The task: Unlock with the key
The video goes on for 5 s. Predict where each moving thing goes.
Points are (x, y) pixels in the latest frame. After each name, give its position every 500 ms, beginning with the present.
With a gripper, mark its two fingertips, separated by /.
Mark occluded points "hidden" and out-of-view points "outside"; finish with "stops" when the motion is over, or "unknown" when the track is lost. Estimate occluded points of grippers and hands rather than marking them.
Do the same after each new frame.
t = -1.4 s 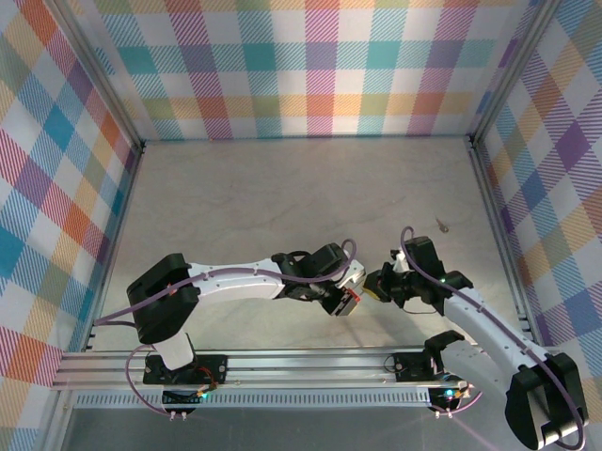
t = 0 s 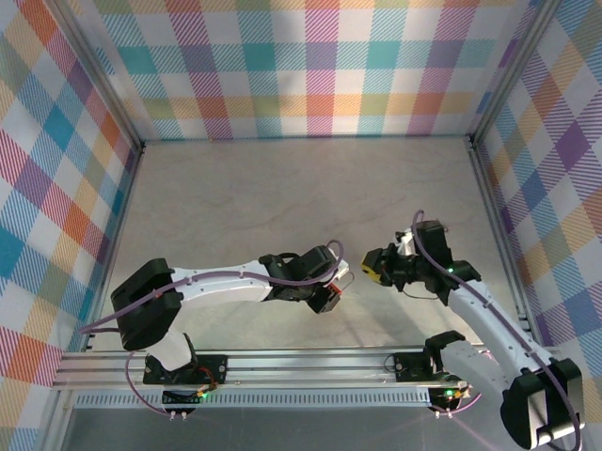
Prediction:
red padlock: (339, 288) (339, 285) (340, 282) (321, 280) (289, 277) hidden hidden (250, 265) (256, 263) (262, 260) (262, 258)
small silver key: hidden hidden hidden hidden (280, 282) hidden hidden (241, 273) (250, 272) (259, 272) (261, 272)
robot's left gripper: (325, 291)/(333, 299) (325, 288)/(333, 296) (330, 286)/(338, 293) (333, 282)/(341, 289) (279, 264)/(290, 268) (230, 248)/(241, 251) (226, 253)/(236, 257) (240, 258)/(250, 262) (250, 261)/(260, 265) (257, 260)/(268, 262) (250, 250)/(270, 250)
robot's right gripper: (360, 264)/(363, 269) (346, 275)/(348, 277) (348, 277)/(349, 278) (345, 270)/(347, 273) (354, 276)/(361, 283) (356, 276)/(364, 283) (356, 276)/(364, 283) (358, 277)/(366, 284) (360, 280)/(368, 287) (361, 280)/(370, 288) (362, 280)/(373, 290)

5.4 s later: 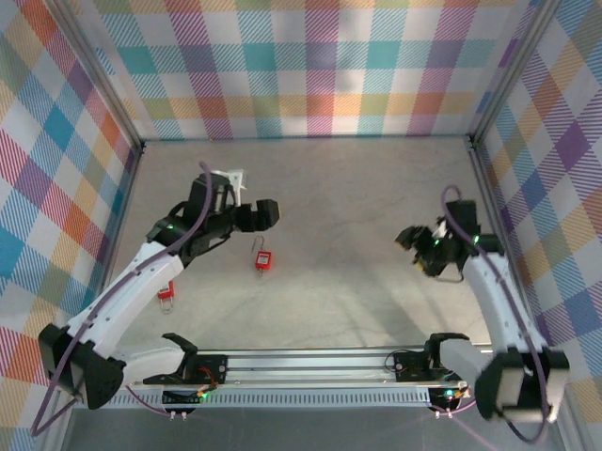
small silver key: hidden (442, 225) (442, 225) (431, 223) (374, 212) (360, 217) (353, 224) (347, 231) (336, 224) (324, 213) (318, 209)
robot's left gripper: (245, 209)/(274, 208) (228, 200)/(260, 207) (223, 214)/(255, 219) (248, 218)/(275, 219) (326, 224)/(341, 217) (340, 226)/(345, 210) (342, 230)/(345, 212) (342, 225)/(344, 216) (342, 220)/(342, 219) (320, 195)/(320, 195) (317, 193)/(317, 193)
robot's right gripper: (399, 244)/(413, 261) (445, 218)/(452, 228) (444, 227)/(450, 233) (444, 232)/(445, 232) (378, 213)/(378, 214) (364, 219)/(365, 219) (346, 226)/(346, 227) (346, 235)/(346, 236) (345, 237)/(348, 240) (321, 201)/(326, 214) (315, 209)/(317, 216)

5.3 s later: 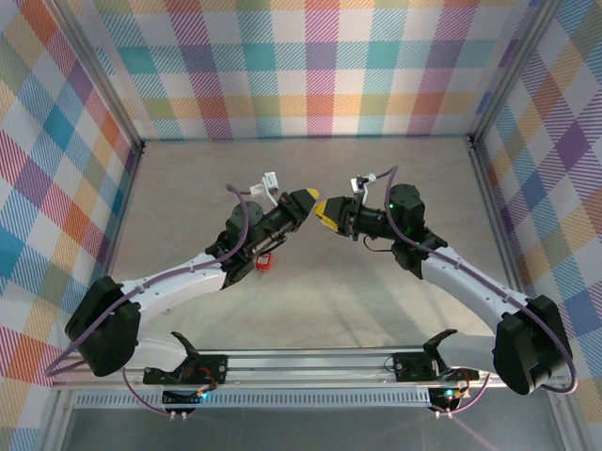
red padlock: (166, 293) hidden (166, 293) (166, 293) (166, 293) (166, 293) (166, 293) (168, 290) (177, 284) (192, 278) (207, 272)
small silver key: (317, 209) (316, 209) (323, 219) (331, 230) (335, 239) (339, 247) (341, 248) (343, 249) (345, 249) (347, 253) (350, 256)
robot's left gripper: (318, 193)/(318, 193) (316, 192)/(316, 192) (232, 201)/(256, 183) (164, 261)/(196, 242) (163, 284)/(193, 266) (154, 298)/(180, 274) (151, 297)/(174, 274) (159, 294)/(180, 275) (166, 287)/(179, 275) (193, 272)/(207, 263) (203, 269)/(220, 258)
robot's right gripper: (315, 209)/(316, 213) (315, 210)/(316, 211) (328, 222)/(329, 222) (333, 238)/(334, 238) (339, 250)/(340, 250) (342, 251)/(343, 251) (343, 254)/(344, 254) (346, 253)/(347, 253) (347, 254)/(348, 254) (351, 260)/(352, 260) (351, 262)/(352, 262)

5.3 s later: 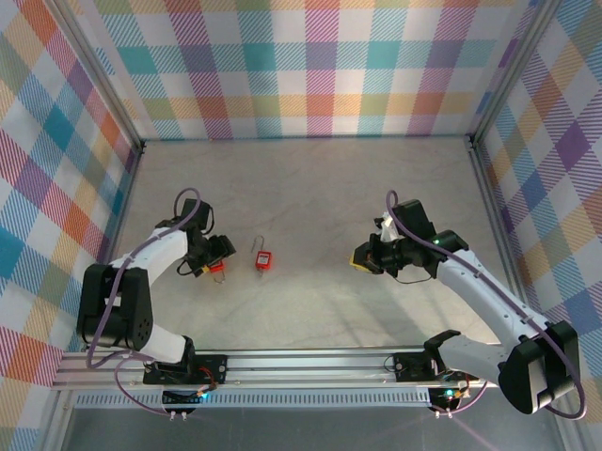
red padlock: (216, 268) (216, 268) (246, 252) (275, 236) (295, 252) (299, 264) (302, 268) (304, 270) (305, 273) (307, 278) (310, 281)
small silver key: (351, 258) (351, 258) (349, 251) (347, 244) (339, 251) (331, 260) (327, 264) (325, 265) hidden hidden hidden
robot's left gripper: (209, 268)/(229, 255) (208, 269)/(227, 261) (211, 268)/(222, 265) (266, 235)/(276, 239) (303, 245)/(304, 258) (307, 250)/(307, 264) (310, 257)/(309, 270) (310, 258)/(308, 271) (311, 262)/(309, 275) (309, 266)/(307, 280) (314, 273)/(313, 287)
robot's right gripper: (351, 262)/(352, 263) (352, 261)/(353, 262) (353, 262)/(354, 263) (350, 242)/(350, 243) (347, 254)/(348, 255) (334, 268)/(334, 268) (332, 267)/(332, 268) (330, 270)/(331, 270) (330, 274)/(330, 274) (328, 278)/(328, 278) (332, 283)/(333, 283)

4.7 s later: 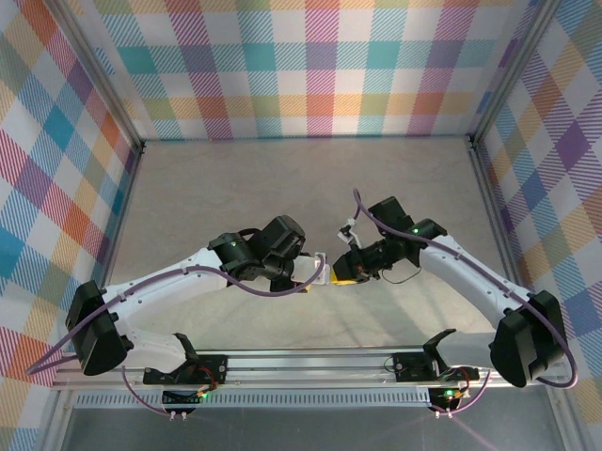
red padlock: (309, 279) (311, 283) (314, 288) (318, 290) (320, 289) (322, 288) (323, 288) (318, 289) (320, 288) (323, 286) (325, 282)
robot's left gripper: (310, 270)/(309, 283) (314, 274)/(313, 288) (316, 280)/(314, 294) (321, 282)/(319, 295) (325, 285)/(324, 298) (324, 280)/(323, 293) (324, 280)/(324, 293) (319, 283)/(319, 295) (322, 283)/(323, 295) (326, 283)/(327, 296) (324, 274)/(326, 287)
robot's right gripper: (329, 280)/(330, 281) (332, 284)/(333, 284) (332, 289)/(333, 289) (336, 290)/(337, 290) (340, 292)/(340, 292) (337, 286)/(338, 286) (338, 286)/(338, 286) (331, 288)/(332, 288) (335, 287)/(335, 287) (338, 286)/(339, 286) (331, 276)/(334, 276)

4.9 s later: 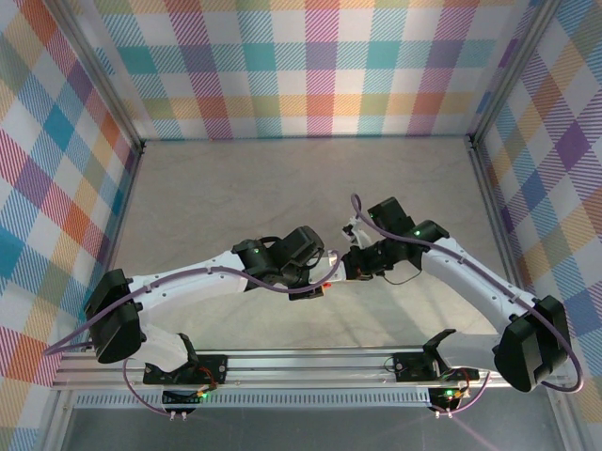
red padlock: (324, 283) (332, 277) (340, 273) (347, 272) (352, 272) (354, 272) (355, 273) (355, 274) (356, 274) (350, 280) (346, 284)
small silver key: hidden hidden hidden hidden hidden hidden hidden hidden (367, 268) (363, 274) (360, 280)
robot's left gripper: (322, 275)/(324, 288) (331, 271)/(333, 284) (338, 266)/(341, 279) (344, 264)/(346, 277) (351, 265)/(353, 278) (352, 265)/(354, 278) (353, 265)/(354, 278) (353, 265)/(354, 278) (353, 267)/(354, 280) (350, 271)/(352, 284) (345, 278)/(346, 290)
robot's right gripper: (333, 278)/(334, 278) (333, 272)/(336, 272) (337, 264)/(345, 267) (344, 259)/(353, 265) (349, 261)/(360, 266) (356, 258)/(367, 263) (362, 263)/(368, 265) (365, 265)/(369, 267) (369, 269)/(371, 269) (366, 273)/(366, 273) (359, 279)/(360, 280)

